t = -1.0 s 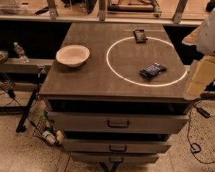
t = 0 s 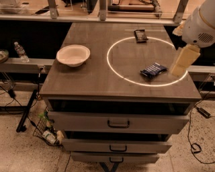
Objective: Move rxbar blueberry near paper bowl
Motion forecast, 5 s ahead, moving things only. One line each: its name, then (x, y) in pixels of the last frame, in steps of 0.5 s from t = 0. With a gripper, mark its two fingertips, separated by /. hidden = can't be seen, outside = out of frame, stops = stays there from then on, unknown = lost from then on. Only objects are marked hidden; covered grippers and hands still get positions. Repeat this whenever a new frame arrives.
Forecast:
blue rxbar blueberry snack bar: (153, 71) (153, 71) (153, 71) (153, 71) (153, 71) (153, 67) (155, 59) (150, 51) (135, 57) (120, 59) (105, 60)
robot gripper with yellow fingers: (172, 77)/(174, 33) (164, 81)/(168, 40) (156, 84)/(163, 48) (151, 85)/(158, 54) (148, 83)/(152, 61) (149, 71)/(151, 63) (150, 59)/(151, 53) (146, 51)/(146, 46) (132, 58)/(132, 52) (118, 60)/(118, 54) (103, 61)/(103, 56)

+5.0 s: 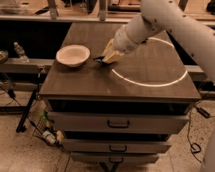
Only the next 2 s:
robot gripper with yellow fingers: (103, 61)/(103, 56) (101, 62)/(101, 56) (100, 63)/(99, 57) (109, 62)/(107, 39) (117, 61)/(114, 21)

